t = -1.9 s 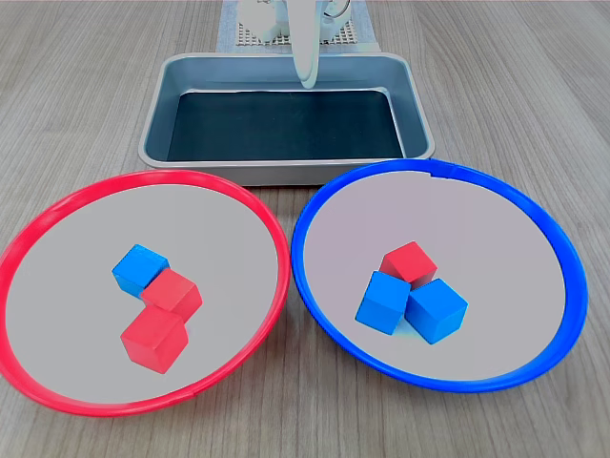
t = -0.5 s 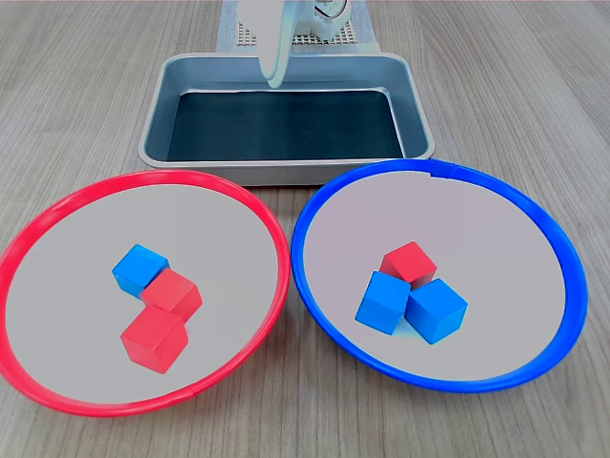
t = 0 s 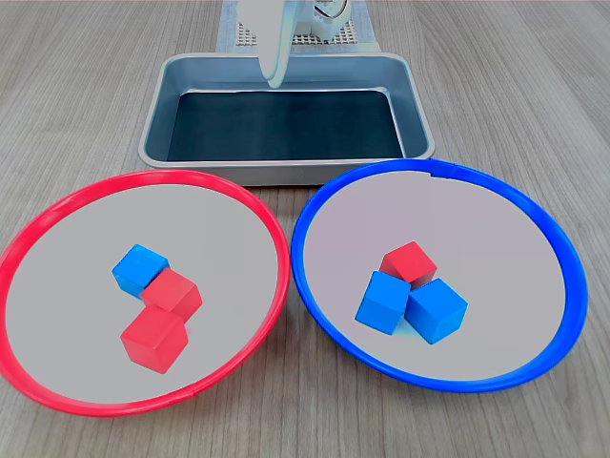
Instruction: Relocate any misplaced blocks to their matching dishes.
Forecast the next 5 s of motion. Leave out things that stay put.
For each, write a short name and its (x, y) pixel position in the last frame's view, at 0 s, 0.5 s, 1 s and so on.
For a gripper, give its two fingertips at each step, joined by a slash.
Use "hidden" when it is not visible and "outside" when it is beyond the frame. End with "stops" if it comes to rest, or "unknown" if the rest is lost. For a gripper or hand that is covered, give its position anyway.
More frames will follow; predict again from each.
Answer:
white robot gripper: (274, 87)/(269, 78) (274, 87)/(269, 78) outside outside (331, 83)/(349, 74) (322, 158)/(350, 157) (368, 205)/(393, 200) (362, 223)/(406, 215) (357, 241)/(419, 229) (354, 258)/(428, 241) (362, 269)/(425, 247)

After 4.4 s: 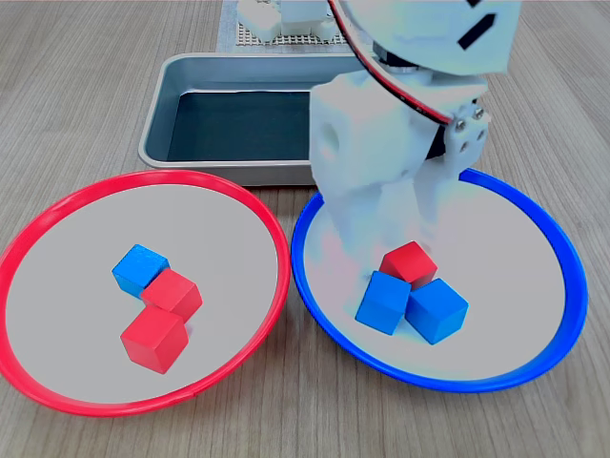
red cube: (409, 267) (409, 269) (410, 272) (410, 274) (415, 281) (428, 221) (304, 211) (230, 282) (220, 302) (208, 316) (200, 321)
blue cube: (383, 302) (386, 307) (390, 311) (393, 315) stops
blue cube: (436, 311) (441, 312) (447, 314) (453, 315) stops
red cube: (154, 339) (154, 339) (154, 339) (154, 339) (154, 339) (154, 339) (154, 339) (154, 339) (153, 339) (147, 337) (139, 334)
white robot gripper: (353, 256)/(429, 240) (361, 267)/(426, 246) (369, 278)/(423, 251) (376, 289)/(420, 256) (384, 293)/(426, 261) (395, 235)/(444, 207) (270, 225)/(334, 223) (204, 284)/(262, 294) (195, 296)/(262, 300) (170, 251)/(235, 256) (151, 153)/(192, 165)

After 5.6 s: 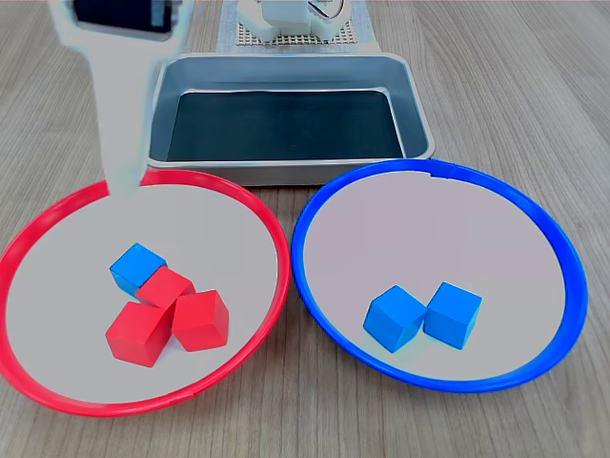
blue cube: (138, 270) (138, 270) (138, 270) (138, 270) (138, 270) (138, 270) (144, 266) (143, 223) (195, 194) (358, 226) (397, 250)
white robot gripper: (130, 179)/(123, 198) (118, 186)/(66, 214) (136, 216)/(73, 250) (133, 240)/(62, 274) (150, 246)/(84, 283) (163, 257)/(104, 295) (160, 256)/(116, 296) (152, 219)/(111, 253) (197, 194)/(167, 223) (341, 224)/(371, 257) (378, 240)/(416, 278)

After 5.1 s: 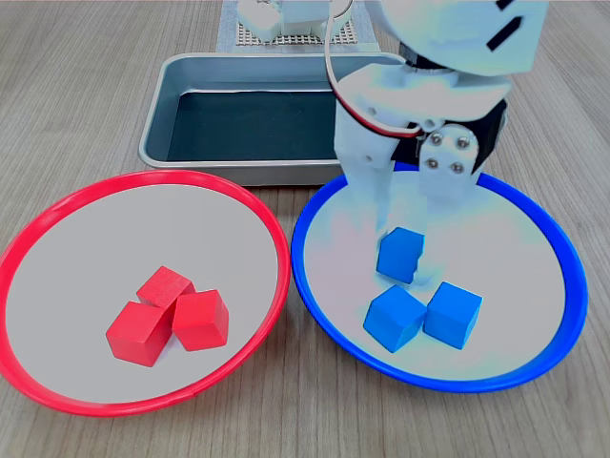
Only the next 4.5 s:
blue cube: (401, 255) (425, 269) (420, 267) stops
blue cube: (453, 315) (465, 318) stops
white robot gripper: (382, 243)/(419, 282) (404, 260)/(451, 296) (386, 247)/(456, 274) (335, 147)/(388, 157) (258, 74)/(260, 80) outside (301, 58)/(296, 49) (301, 85)/(296, 78) stops

